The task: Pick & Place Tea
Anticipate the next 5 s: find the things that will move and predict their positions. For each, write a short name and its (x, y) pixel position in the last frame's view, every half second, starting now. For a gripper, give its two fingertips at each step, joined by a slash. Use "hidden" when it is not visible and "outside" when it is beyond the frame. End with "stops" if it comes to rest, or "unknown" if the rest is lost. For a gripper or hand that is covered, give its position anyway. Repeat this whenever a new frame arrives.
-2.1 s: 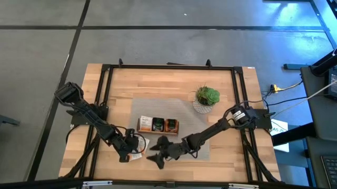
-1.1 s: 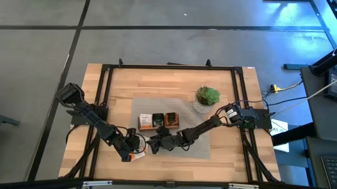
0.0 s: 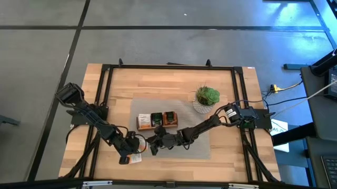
white and orange tea packet: (142, 144) (143, 127) stops
robot's left gripper: (136, 153)/(136, 153) (133, 156)/(133, 156) (133, 156)/(133, 156) (133, 156)/(133, 156) (133, 156)/(133, 156) (133, 156)/(133, 156) (134, 156)/(134, 156) (140, 159)/(140, 159) (128, 161)/(128, 161) (129, 162)/(129, 162) (136, 161)/(136, 161)
robot's right gripper: (145, 140)/(145, 140) (149, 127)/(149, 127) (144, 123)/(144, 123) (144, 122)/(144, 122) (144, 125)/(144, 125) (144, 127)/(144, 124) (147, 153)/(146, 147) (150, 158)/(150, 151) (150, 158)/(150, 151) (150, 158)/(150, 151) (151, 158)/(153, 153)

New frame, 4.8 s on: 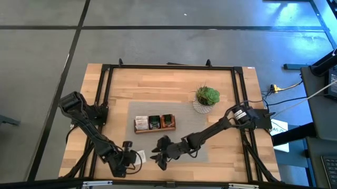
white and orange tea packet: (138, 158) (143, 159) (145, 157) (148, 156) (149, 156) (149, 156) (151, 151) (146, 136) (143, 127) stops
robot's left gripper: (133, 162)/(133, 162) (139, 162)/(139, 162) (141, 161)/(141, 161) (144, 159)/(144, 159) (144, 159)/(144, 159) (145, 160)/(145, 160) (141, 166)/(141, 166) (129, 170)/(129, 170) (129, 169)/(129, 170) (129, 166)/(129, 167) (130, 166)/(130, 166)
robot's right gripper: (150, 158)/(152, 152) (150, 157)/(153, 151) (149, 157)/(152, 151) (150, 154)/(152, 149) (150, 155)/(152, 152) (152, 153)/(152, 152) (150, 150)/(150, 150) (146, 134)/(146, 134) (146, 126)/(146, 126) stops

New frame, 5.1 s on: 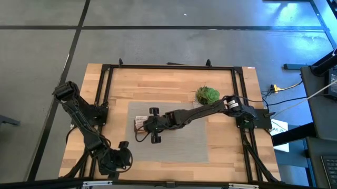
robot's left gripper: (131, 165)/(130, 166) (131, 164)/(131, 165) (138, 158)/(137, 158) (144, 156)/(144, 157) (156, 138)/(156, 143) (156, 128)/(155, 133) (149, 123)/(148, 127) (149, 124)/(148, 127) (148, 126)/(148, 126) (150, 122)/(150, 122) (144, 123)/(144, 123)
robot's right gripper: (146, 126)/(146, 126) (145, 127)/(145, 125) (151, 131)/(151, 125) (182, 155)/(181, 148) (189, 142)/(189, 136) (189, 144)/(189, 138) (186, 138)/(187, 132) stops

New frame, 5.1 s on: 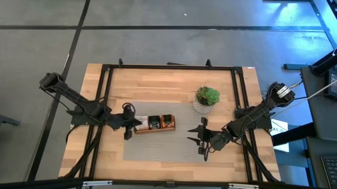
robot's left gripper: (143, 123)/(143, 124) (141, 126)/(141, 126) (143, 126)/(143, 126) (142, 125)/(142, 125) (142, 121)/(142, 125) (154, 118)/(153, 123) (168, 119)/(168, 124) (169, 119)/(169, 123) (169, 120)/(169, 124) (168, 122)/(168, 122) (168, 123)/(168, 123)

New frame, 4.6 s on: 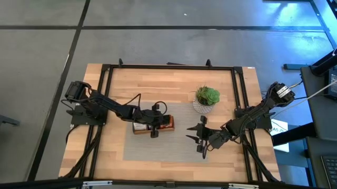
robot's left gripper: (168, 123)/(168, 123) (169, 123)/(169, 123) (169, 122)/(169, 123) (168, 117)/(168, 121) (148, 122)/(147, 126) (139, 117)/(139, 121) (138, 110)/(137, 114) (133, 106)/(133, 110) stops
robot's right gripper: (186, 136)/(187, 130) (186, 136)/(187, 130) (186, 136)/(187, 130) (186, 136)/(187, 130) (192, 135)/(193, 130) (199, 141)/(197, 136) (202, 130)/(200, 125) (202, 123)/(201, 118) (206, 118)/(204, 112) (212, 120)/(210, 115) (215, 121)/(213, 116)

